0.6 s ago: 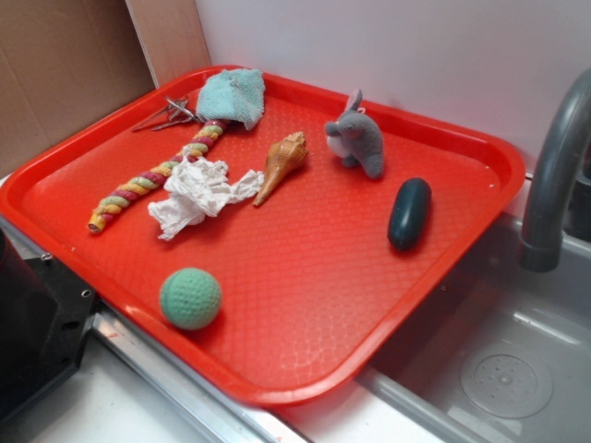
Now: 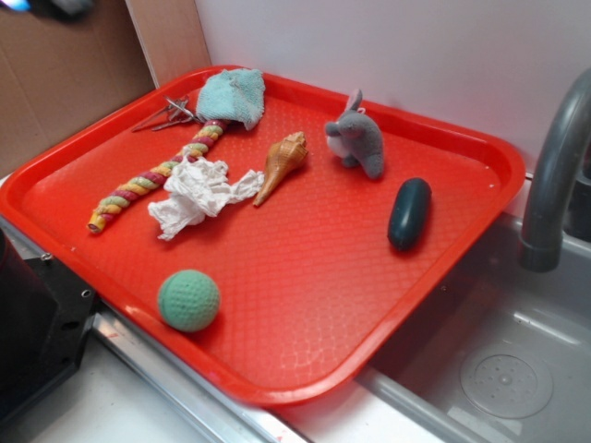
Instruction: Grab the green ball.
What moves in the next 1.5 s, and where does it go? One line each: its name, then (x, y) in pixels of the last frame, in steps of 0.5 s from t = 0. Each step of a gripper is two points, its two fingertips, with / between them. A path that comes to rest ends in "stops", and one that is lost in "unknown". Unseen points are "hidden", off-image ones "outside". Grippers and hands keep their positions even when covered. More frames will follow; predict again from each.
robot's right gripper: (43, 23)/(92, 38) (204, 214)/(246, 251) (195, 280)/(231, 325) (202, 325)/(228, 366)

